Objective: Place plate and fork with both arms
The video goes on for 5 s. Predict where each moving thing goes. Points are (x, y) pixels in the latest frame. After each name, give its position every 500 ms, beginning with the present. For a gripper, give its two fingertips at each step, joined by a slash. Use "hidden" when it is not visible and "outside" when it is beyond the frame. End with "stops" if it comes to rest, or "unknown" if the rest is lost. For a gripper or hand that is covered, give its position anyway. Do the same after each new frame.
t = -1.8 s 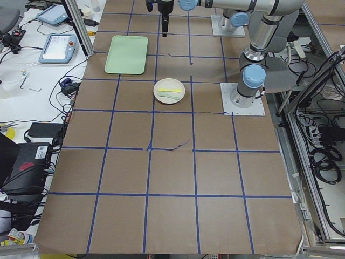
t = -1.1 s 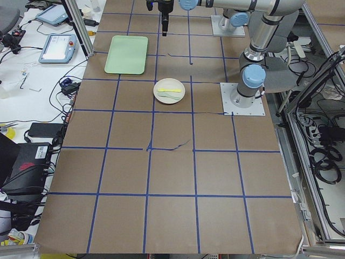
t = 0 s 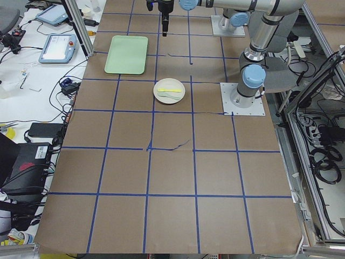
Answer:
cream round plate: (169, 91) (169, 91) (169, 91) (169, 91) (169, 91) (169, 91) (169, 91) (168, 91) (161, 85) (150, 76) (139, 67)
robot's left gripper: (165, 37)/(164, 27) (165, 37)/(164, 27) (163, 43)/(163, 33) (160, 76)/(159, 65) (163, 99)/(162, 88) (164, 107)/(164, 98) (167, 108)/(166, 102) (168, 106)/(168, 104) (167, 103)/(167, 102) (156, 93)/(156, 92) (139, 76)/(139, 76)

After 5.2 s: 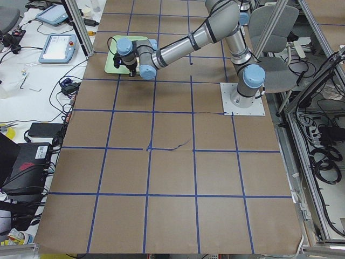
cream round plate: (134, 63) (131, 59) (128, 56) stops
robot's left gripper: (133, 71)/(133, 70) (126, 66)/(127, 66) (127, 68)/(127, 65) (133, 67)/(135, 57) (150, 52)/(151, 42) (166, 42)/(168, 31) (170, 41)/(172, 31) stops
robot's right gripper: outside (169, 0)/outside (169, 0)/outside (169, 0)/outside (169, 0)/outside (169, 1)/outside (159, 7)/outside (133, 27)/(134, 19) (126, 46)/(127, 39) (130, 55)/(130, 48) (132, 58)/(132, 53)

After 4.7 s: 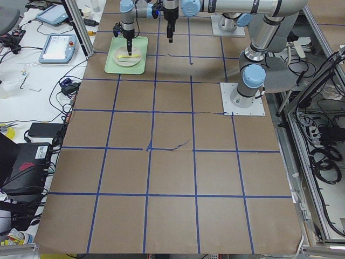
yellow plastic fork: (128, 56) (128, 56) (128, 56) (127, 51) (126, 44) (126, 40) (129, 42) (132, 43) stops
robot's right gripper: (130, 56)/(131, 50) (132, 59)/(132, 54) (132, 58)/(132, 56) (132, 58)/(132, 56) (129, 48)/(129, 46) (131, 43)/(131, 41) (136, 45)/(136, 43) (137, 31)/(138, 23) (152, 1)/outside (164, 0)/outside (165, 1)/outside

